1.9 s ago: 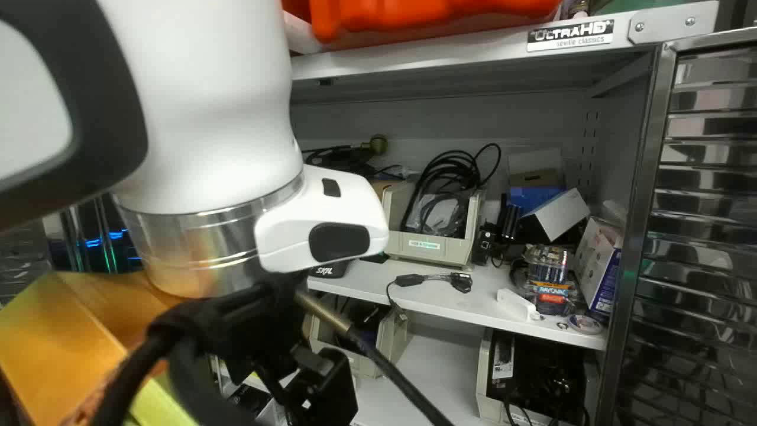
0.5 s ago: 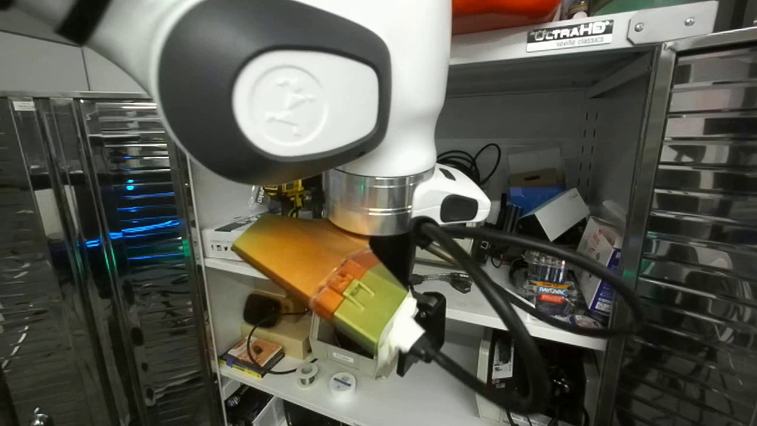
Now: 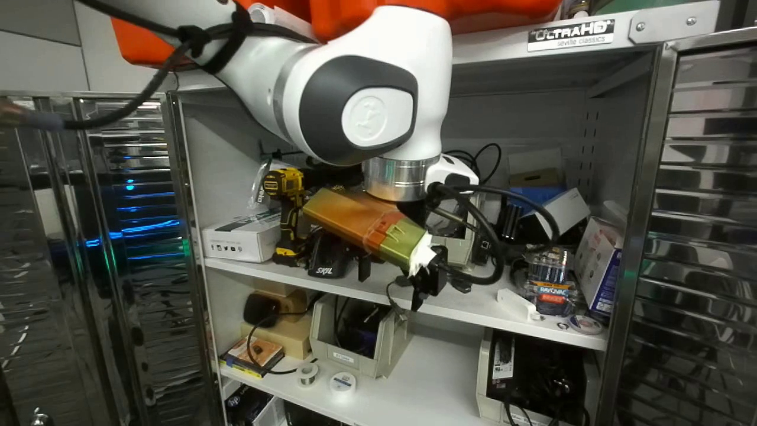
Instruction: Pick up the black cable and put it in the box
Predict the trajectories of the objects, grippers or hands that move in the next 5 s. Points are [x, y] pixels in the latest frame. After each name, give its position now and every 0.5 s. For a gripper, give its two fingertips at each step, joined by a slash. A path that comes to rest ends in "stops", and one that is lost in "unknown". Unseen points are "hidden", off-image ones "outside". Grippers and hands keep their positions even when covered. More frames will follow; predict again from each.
gripper: [415, 308]/[366, 281] [425, 291]/[380, 269] [426, 292]/[382, 269] [434, 277]/[393, 257] [422, 277]/[387, 259] [420, 280]/[385, 264] [421, 289]/[385, 277] [441, 281]/[405, 271] [439, 287]/[403, 275] [425, 287]/[401, 279] [411, 289]/[397, 284]

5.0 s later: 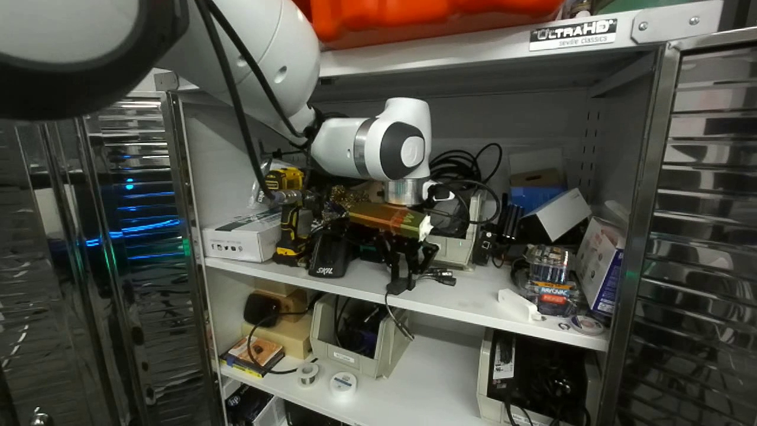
black adapter cable: [413, 290] [386, 300] [380, 305] [396, 274] [414, 241] [442, 209] [443, 203] [440, 206] [438, 209] stops
gripper: [411, 289]/[397, 284] [387, 296]/[372, 292] [380, 299]/[364, 298] [385, 273]/[369, 274] [417, 213]/[401, 216] [445, 187]/[430, 190] [440, 189]/[427, 191] [435, 181]/[423, 183] [444, 184]/[421, 188] [449, 206]/[416, 208] [429, 227]/[393, 228]

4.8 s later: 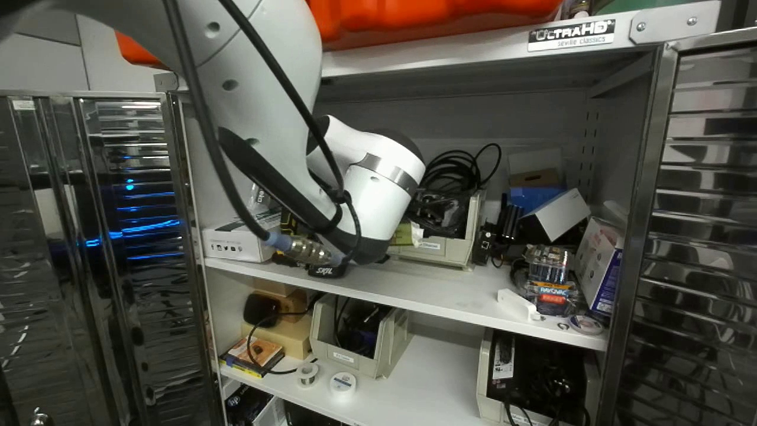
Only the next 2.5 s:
gripper: [438, 222]/[403, 224] [419, 232]/[382, 231] [422, 214]/[384, 214] [400, 241]/[362, 236] [364, 271]/[323, 260] [364, 277]/[322, 265]

